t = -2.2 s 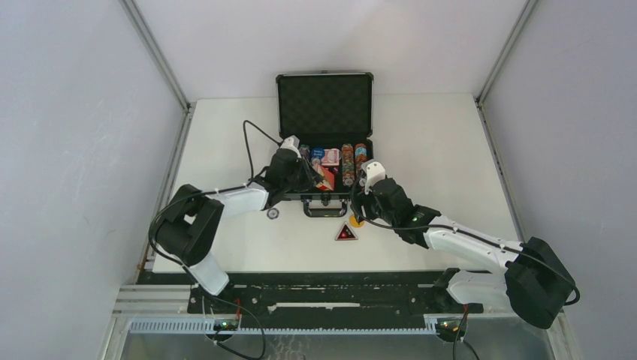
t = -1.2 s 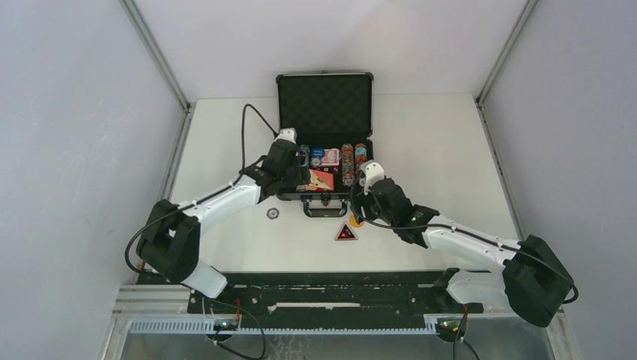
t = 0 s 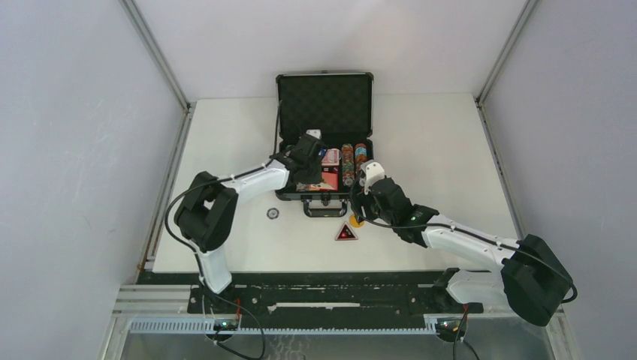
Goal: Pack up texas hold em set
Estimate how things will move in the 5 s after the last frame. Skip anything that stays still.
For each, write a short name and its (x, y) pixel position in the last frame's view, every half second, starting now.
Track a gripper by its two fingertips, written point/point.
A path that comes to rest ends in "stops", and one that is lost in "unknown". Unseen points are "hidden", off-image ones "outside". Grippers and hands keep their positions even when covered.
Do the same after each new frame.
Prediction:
robot's left gripper: (318, 179)/(319, 179) (318, 172)/(318, 172) (317, 179)/(317, 179) (316, 176)/(316, 176) (310, 178)/(310, 178) (313, 178)/(313, 178) (314, 182)/(314, 182) (300, 157)/(326, 156) (272, 192)/(297, 188) (245, 202)/(258, 192) (232, 215)/(244, 200)
robot's right gripper: (353, 206)/(370, 197) (353, 206)/(370, 197) (353, 206)/(370, 197) (353, 206)/(370, 197) (353, 206)/(370, 197) (353, 206)/(370, 197) (353, 207)/(369, 198) (350, 209)/(370, 199) (338, 236)/(358, 220) (304, 215)/(304, 215) (269, 207)/(269, 207)

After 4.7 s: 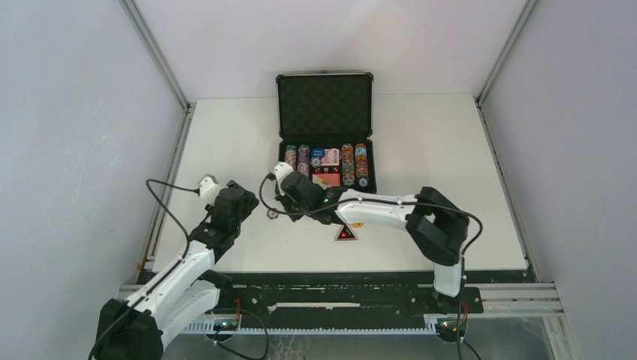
dark-rimmed poker chip: (273, 213) (273, 213) (275, 214) (286, 222) (303, 235) hidden hidden hidden hidden hidden hidden
robot's left gripper: (238, 206)/(251, 194) (230, 218)/(243, 203) (230, 219)/(243, 204) (232, 218)/(244, 203) (237, 217)/(250, 202) (242, 219)/(255, 206) stops
robot's right gripper: (286, 208)/(286, 208) (267, 209)/(267, 209) (271, 213)/(271, 213) (286, 222)/(286, 222) (307, 237)/(307, 237) (321, 245)/(321, 245) (321, 243)/(326, 239) (314, 248)/(329, 235) (317, 253)/(329, 241) (314, 252)/(325, 242) (314, 251)/(323, 243)

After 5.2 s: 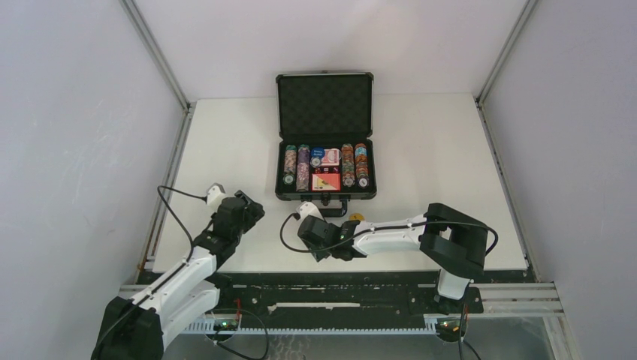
robot's left gripper: (245, 218)/(259, 205) (246, 217)/(260, 204) (249, 216)/(264, 205) (256, 218)/(270, 207) stops

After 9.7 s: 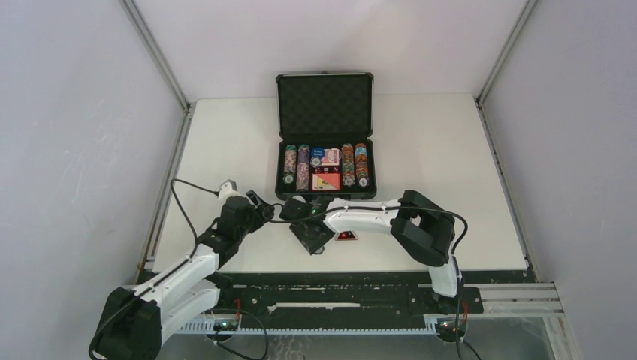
robot's right gripper: (314, 250)/(322, 243) (317, 247)/(325, 240) (322, 244)/(330, 238) (320, 242)/(334, 231) (317, 249)/(333, 236) (317, 250)/(331, 239) stops

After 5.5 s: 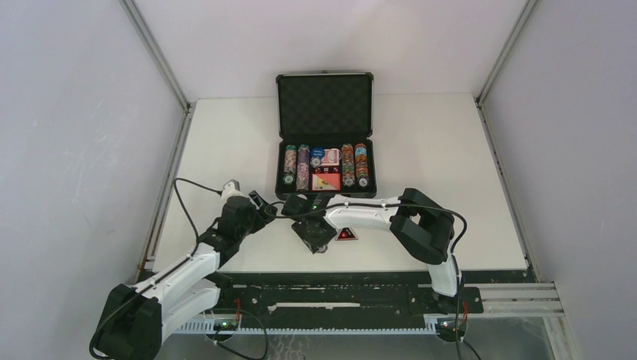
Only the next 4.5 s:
robot's right gripper: (316, 251)/(325, 243) (317, 250)/(325, 243) (319, 246)/(325, 240) (322, 243)/(326, 240) (319, 246)/(319, 245) (319, 252)/(319, 252) (314, 263)/(314, 263) stops

